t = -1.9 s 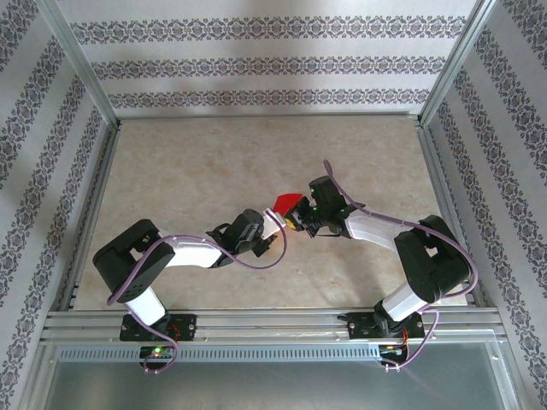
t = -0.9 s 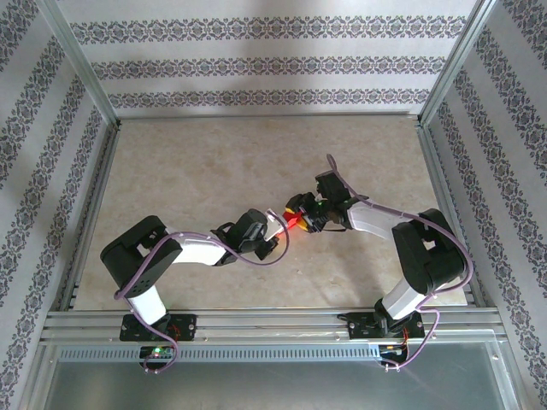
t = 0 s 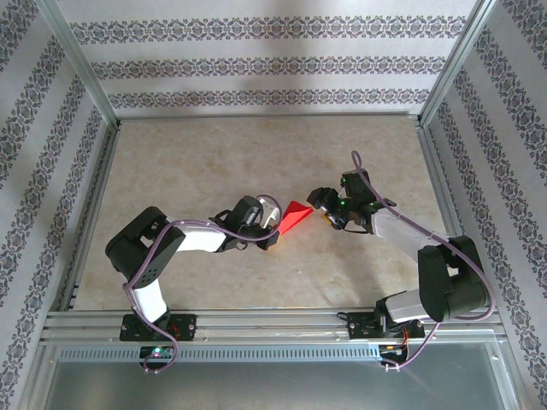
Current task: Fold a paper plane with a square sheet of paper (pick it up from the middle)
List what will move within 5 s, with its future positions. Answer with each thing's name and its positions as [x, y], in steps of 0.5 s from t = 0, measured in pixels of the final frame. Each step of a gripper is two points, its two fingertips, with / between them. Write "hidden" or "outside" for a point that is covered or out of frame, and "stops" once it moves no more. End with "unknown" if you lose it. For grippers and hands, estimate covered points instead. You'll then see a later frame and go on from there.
robot's right gripper: [309, 202]/[322, 216] [307, 209]/[317, 218] [292, 215]/[299, 220] [282, 217]/[287, 221] [279, 218]/[284, 221] [277, 219]/[282, 221] [282, 222]/[288, 224] [285, 222]/[290, 225] [283, 213]/[288, 216] [284, 219]/[289, 222] [284, 220]/[290, 223]

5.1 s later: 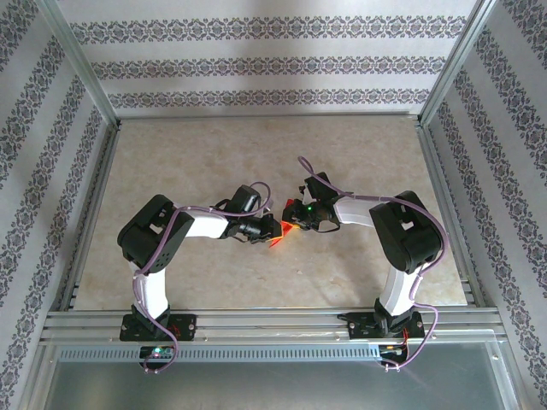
robot's left gripper: [281, 236]/[282, 235] [276, 241]/[278, 240] [267, 238]/[273, 236] [278, 232]/[280, 232] [280, 238]/[282, 238] [279, 241]/[280, 240] [278, 243]/[280, 243] [276, 247]/[277, 246] [270, 255]/[272, 255] [274, 241]/[275, 241] [278, 241]/[278, 241]

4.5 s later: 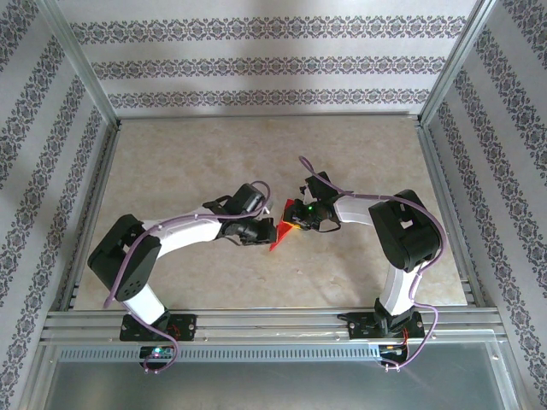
robot's right gripper: [285, 221]/[290, 224] [285, 221]/[290, 224] [284, 211]/[290, 213] [281, 219]/[283, 220] [280, 230]/[281, 230] [283, 230]/[284, 230] [293, 216]/[294, 216] [307, 202]/[308, 202] [312, 189]/[314, 190] [288, 222]/[289, 223] [286, 220]/[288, 221]

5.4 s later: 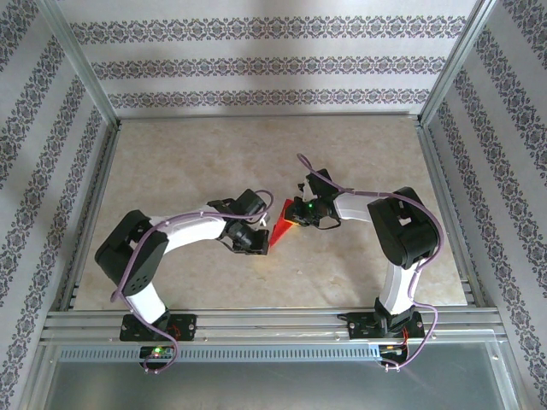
red paper plane: [286, 219] [286, 219] [286, 219] [286, 219] [286, 219] [284, 220] [274, 219] [258, 217] stops
robot's left gripper: [264, 254]/[266, 254] [227, 221]/[249, 219] [204, 220]/[232, 214] [206, 220]/[233, 214] [208, 221]/[234, 214] [208, 221]/[235, 215] [198, 214]/[223, 203] [205, 220]/[223, 206] [224, 224]/[236, 214] [242, 226]/[250, 220] [244, 219]/[245, 218]
robot's right gripper: [285, 218]/[288, 219] [286, 202]/[300, 208] [278, 209]/[299, 215] [282, 213]/[301, 220] [289, 215]/[300, 219] [292, 219]/[296, 221] [281, 206]/[281, 206] [258, 204]/[258, 204] [266, 217]/[266, 217] stops

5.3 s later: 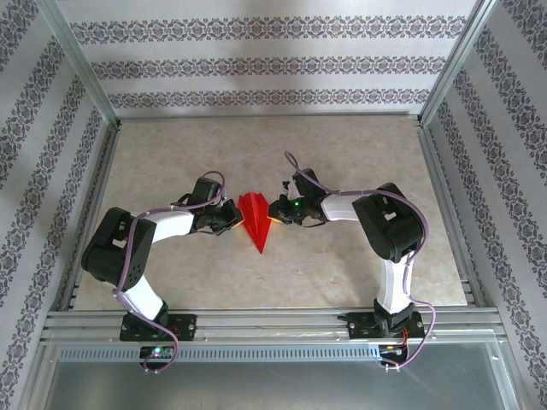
robot's left gripper: [243, 220]/[243, 220] [241, 216]/[241, 216] [236, 219]/[236, 219] [231, 215]/[237, 210] [251, 219]/[259, 216] [254, 224]/[263, 221] [257, 229]/[269, 227] [257, 228]/[267, 228] [258, 227]/[263, 227] stops
robot's right gripper: [267, 216]/[269, 217] [270, 214]/[270, 214] [273, 213]/[273, 213] [273, 213]/[273, 214] [273, 215]/[273, 215] [273, 216]/[274, 216] [273, 216]/[273, 216] [273, 216]/[273, 216] [272, 214]/[276, 216] [277, 204]/[287, 209] [287, 197]/[302, 204]

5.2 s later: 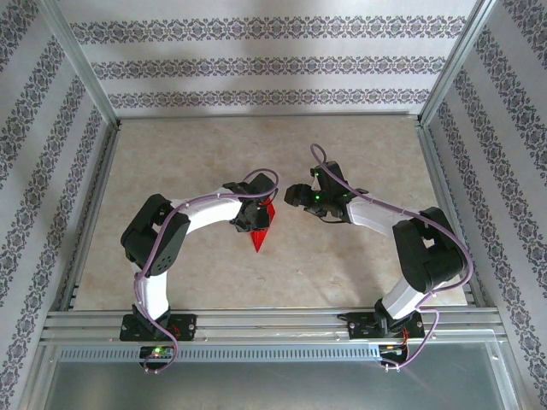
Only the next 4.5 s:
red paper plane: [259, 216] [258, 200] [261, 172] stops
robot's left gripper: [256, 228]/[260, 228] [256, 211]/[256, 211] [259, 184]/[259, 184] [259, 181]/[262, 181] [257, 185]/[261, 185] [255, 185]/[262, 185] [255, 184]/[263, 184] [253, 179]/[263, 179] [243, 159]/[258, 157] [151, 187]/[184, 176]
robot's right gripper: [287, 198]/[302, 205] [300, 189]/[322, 197] [309, 189]/[334, 197] [309, 193]/[333, 200] [308, 194]/[332, 202] [307, 195]/[331, 203] [307, 196]/[331, 204] [307, 196]/[331, 204] [312, 189]/[337, 197] [348, 174]/[380, 179]

